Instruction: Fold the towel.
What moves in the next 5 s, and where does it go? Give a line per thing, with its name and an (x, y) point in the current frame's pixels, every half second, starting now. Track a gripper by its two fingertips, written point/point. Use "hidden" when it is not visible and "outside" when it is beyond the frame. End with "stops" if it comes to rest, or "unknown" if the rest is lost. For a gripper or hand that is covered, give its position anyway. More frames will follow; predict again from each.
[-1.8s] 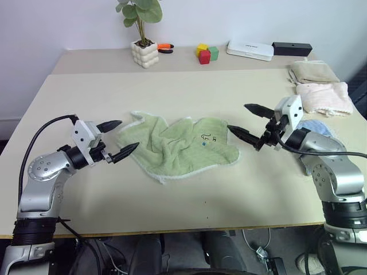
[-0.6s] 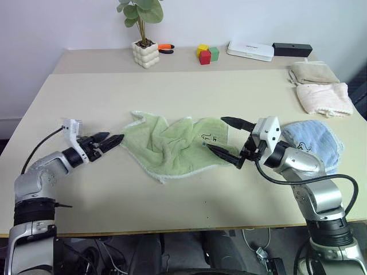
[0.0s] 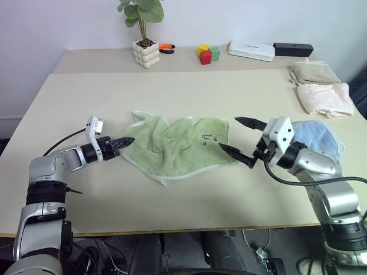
light green towel: (177, 146) (177, 146) (176, 145) (171, 129) (161, 23) (162, 107) (164, 127) (166, 142) (169, 145) stops
left gripper: (127, 142)/(135, 139) (126, 135)/(128, 133) (127, 131)/(128, 129) (110, 111)/(112, 108) (77, 21)/(79, 18) (95, 98)/(97, 96) (95, 130)/(97, 128) (91, 154)/(94, 152) (85, 145)/(93, 159) (89, 148)/(96, 170) (98, 152)/(102, 172)
right gripper: (234, 118)/(218, 143) (242, 143)/(241, 171) (225, 148)/(225, 154) (234, 128)/(235, 129) (251, 0)/(252, 1) (231, 116)/(233, 119) (239, 140)/(244, 145) (245, 152)/(252, 159) (244, 149)/(252, 157) stops

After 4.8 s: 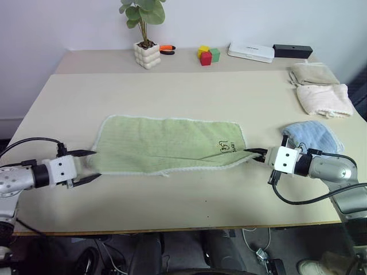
light green towel: (168, 145) (169, 148) (170, 151) (171, 152) (171, 150) stops
left gripper: (97, 152)/(102, 174) (99, 153)/(103, 168) (101, 155)/(103, 163) (103, 154)/(104, 156) (106, 144)/(107, 146) (104, 135)/(110, 142) (97, 124)/(112, 136) (95, 120)/(109, 127) (108, 127)/(116, 130) (119, 131)/(123, 133) (118, 122)/(130, 132)
right gripper: (243, 150)/(251, 158) (245, 149)/(251, 157) (246, 149)/(251, 156) (247, 148)/(251, 153) (244, 140)/(247, 145) (243, 134)/(241, 145) (244, 121)/(233, 141) (248, 116)/(236, 132) (246, 125)/(239, 132) (247, 135)/(243, 136) (259, 150)/(243, 150)

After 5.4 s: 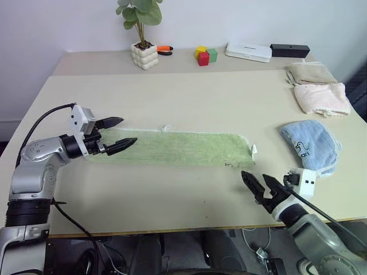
light green towel: (170, 148) (169, 148) (164, 148) (183, 147) (183, 148) (177, 148) (169, 148) stops
left gripper: (124, 119)/(138, 139) (126, 127)/(137, 148) (127, 129)/(140, 150) (127, 126)/(140, 146) (129, 127)/(143, 147) (130, 128)/(143, 148) (129, 129)/(143, 148) (129, 129)/(142, 148) (129, 132)/(143, 150) (128, 141)/(143, 156) (128, 150)/(143, 163)
right gripper: (262, 174)/(241, 171) (241, 165)/(235, 156) (239, 151)/(237, 147) (261, 152)/(260, 150) (230, 143)/(229, 144) (187, 151)/(186, 152) (173, 146)/(167, 155) (180, 132)/(171, 146) (191, 128)/(188, 133) (194, 130)/(187, 144) (197, 132)/(186, 155)

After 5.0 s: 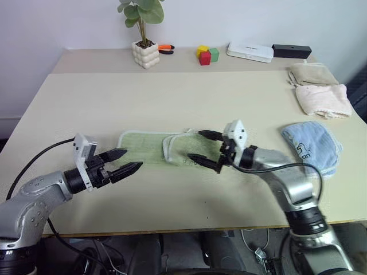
light green towel: (170, 149) (169, 149) (173, 148) (175, 149) (192, 143) (206, 148) (206, 148) (205, 147) (206, 148) (203, 149) (201, 148)
left gripper: (128, 150)/(143, 163) (128, 160)/(134, 157) (130, 157)/(135, 151) (135, 148)/(137, 146) (190, 141)/(192, 140) (222, 163)/(224, 164) (219, 153)/(234, 169) (215, 136)/(226, 151) (205, 109)/(206, 110) (197, 126)/(201, 127) (178, 121)/(191, 123)
right gripper: (197, 132)/(186, 155) (214, 131)/(208, 159) (215, 129)/(206, 155) (222, 127)/(213, 152) (243, 122)/(231, 147) (257, 116)/(243, 140) (259, 111)/(243, 135) (253, 105)/(239, 123) (237, 114)/(234, 115) (226, 131)/(221, 132) (246, 125)/(227, 130)

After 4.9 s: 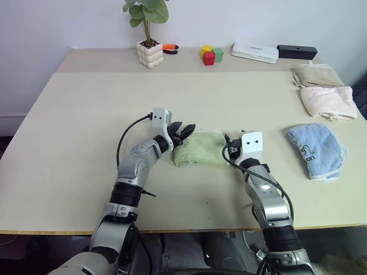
light green towel: (202, 148) (198, 147) (198, 147) (205, 147) (215, 150) (177, 128) (106, 116) (79, 128) stops
left gripper: (182, 122)/(196, 124) (158, 117)/(175, 119) (167, 147)/(174, 146) (186, 150)/(194, 148) (200, 150)/(204, 149) (165, 131)/(167, 129) (101, 124)/(103, 122) (79, 139)/(80, 135) (92, 133)/(99, 124) (118, 112)/(135, 117) (135, 105)/(155, 119)
right gripper: (243, 131)/(225, 134) (262, 105)/(237, 112) (254, 124)/(242, 148) (250, 128)/(239, 155) (249, 125)/(237, 151) (249, 125)/(238, 152) (238, 118)/(228, 147) (236, 118)/(227, 146) (237, 119)/(228, 146) (240, 118)/(232, 144) (241, 117)/(233, 144)

